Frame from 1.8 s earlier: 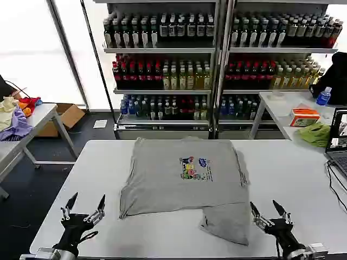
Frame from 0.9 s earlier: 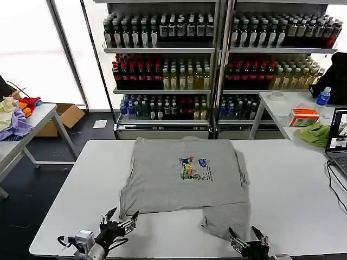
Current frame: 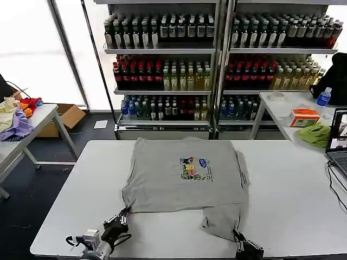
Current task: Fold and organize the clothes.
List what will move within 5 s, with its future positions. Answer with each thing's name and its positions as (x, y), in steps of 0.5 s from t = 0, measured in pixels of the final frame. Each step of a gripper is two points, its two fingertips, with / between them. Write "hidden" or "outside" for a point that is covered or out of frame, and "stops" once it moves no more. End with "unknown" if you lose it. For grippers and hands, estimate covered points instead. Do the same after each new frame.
gray printed shirt: (189, 181) (186, 186) (184, 190) (182, 192) (184, 183) (184, 176) (182, 174) (182, 174) (182, 174) (182, 175) (183, 184)
robot's left gripper: (131, 212)/(131, 212) (125, 210)/(125, 210) (118, 220)/(118, 220) (119, 219)/(119, 219) (124, 196)/(124, 196) (122, 178)/(130, 179) (114, 172)/(130, 172) (115, 184)/(132, 186) (126, 195)/(127, 195) (124, 198)/(125, 198) (124, 200)/(125, 200)
robot's right gripper: (233, 226)/(233, 226) (234, 231)/(234, 231) (227, 249)/(227, 249) (234, 228)/(234, 228) (245, 194)/(245, 194) (233, 171)/(234, 171) (217, 167)/(233, 166) (229, 181)/(248, 180) (236, 193)/(236, 193) (236, 198)/(236, 198) (236, 202)/(236, 202)

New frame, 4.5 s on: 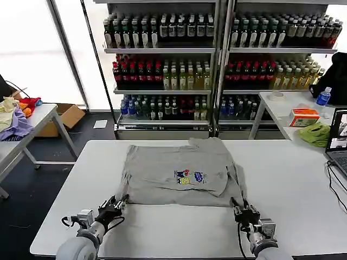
gray printed shirt: (182, 174) (183, 183) (185, 192) (185, 200) (185, 201) (185, 201) (185, 201) (184, 201) (184, 200) (183, 200) (183, 203)
robot's left gripper: (124, 198)/(125, 198) (124, 200)/(125, 200) (120, 209)/(121, 209) (104, 228)/(124, 228) (100, 202)/(119, 205) (124, 178)/(139, 182) (125, 163)/(139, 166) (133, 168)/(133, 169) (135, 174)/(135, 174) (133, 166)/(133, 167) (129, 162)/(129, 162)
robot's right gripper: (236, 198)/(236, 198) (236, 201)/(236, 201) (244, 215)/(244, 215) (242, 224)/(262, 223) (245, 182)/(264, 180) (227, 154)/(241, 151) (213, 154)/(226, 151) (214, 152)/(214, 152) (212, 153)/(212, 153) (212, 148)/(212, 148) (225, 152)/(225, 152)

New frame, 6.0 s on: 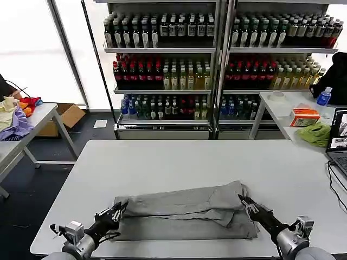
gray printed shirt: (186, 214) (186, 214) (186, 214) (186, 214) (187, 214) (146, 211) (113, 207) (105, 206) (117, 208) (121, 209) (121, 209)
robot's left gripper: (118, 200)/(135, 205) (103, 200)/(123, 202) (108, 209)/(128, 209) (125, 214)/(125, 214) (128, 214)/(129, 214) (81, 199)/(81, 199) (30, 181)/(30, 181) (91, 178)/(92, 178) (128, 193)/(142, 192) (133, 197)/(151, 195) (92, 184)/(111, 181)
robot's right gripper: (234, 195)/(250, 194) (263, 179)/(282, 177) (278, 178)/(300, 178) (281, 180)/(303, 181) (279, 182)/(300, 183) (277, 181)/(298, 182) (272, 184)/(292, 185) (267, 188)/(287, 189) (268, 192)/(288, 194) (264, 192)/(283, 193) (260, 191)/(279, 191)

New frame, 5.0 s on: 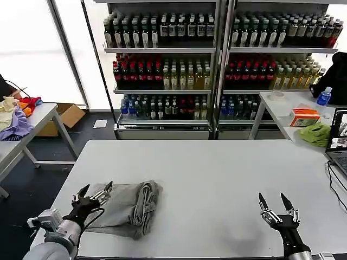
gray printed shirt: (121, 209) (121, 209) (121, 209) (121, 209) (121, 209) (110, 207) (92, 203) (96, 201) (114, 201) (132, 200) (143, 202)
robot's left gripper: (92, 184)/(111, 181) (98, 196)/(112, 193) (98, 200)/(106, 198) (83, 196)/(101, 192) (97, 200)/(100, 199) (98, 200)/(99, 200) (79, 188)/(79, 188) (35, 165)/(35, 165) (86, 175)/(86, 175) (147, 187)/(163, 183) (157, 168)/(173, 163)
robot's right gripper: (260, 191)/(279, 191) (260, 192)/(280, 193) (260, 193)/(280, 194) (261, 193)/(281, 193) (262, 192)/(282, 192) (264, 190)/(284, 191) (265, 190)/(285, 191) (268, 189)/(289, 190) (277, 189)/(297, 191) (268, 191)/(288, 193) (230, 191)/(247, 191)

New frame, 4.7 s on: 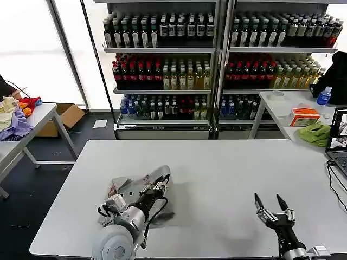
gray printed shirt: (139, 200) (144, 203) (144, 203) (142, 203) (175, 205) (195, 204) stops
robot's left gripper: (158, 179)/(174, 174) (140, 165)/(156, 160) (105, 167)/(123, 163) (96, 168)/(115, 164) (95, 169)/(113, 165) (94, 171)/(113, 166) (95, 172)/(114, 168) (96, 177)/(114, 172) (96, 178)/(114, 173) (100, 179)/(118, 175) (98, 179)/(118, 177)
robot's right gripper: (254, 191)/(273, 192) (207, 191)/(224, 190) (170, 195)/(170, 195) (168, 198)/(168, 198) (199, 199)/(199, 199) (219, 195)/(237, 192) (204, 175)/(223, 173) (193, 187)/(210, 184) (201, 177)/(219, 174) (262, 167)/(283, 167) (291, 177)/(313, 179)

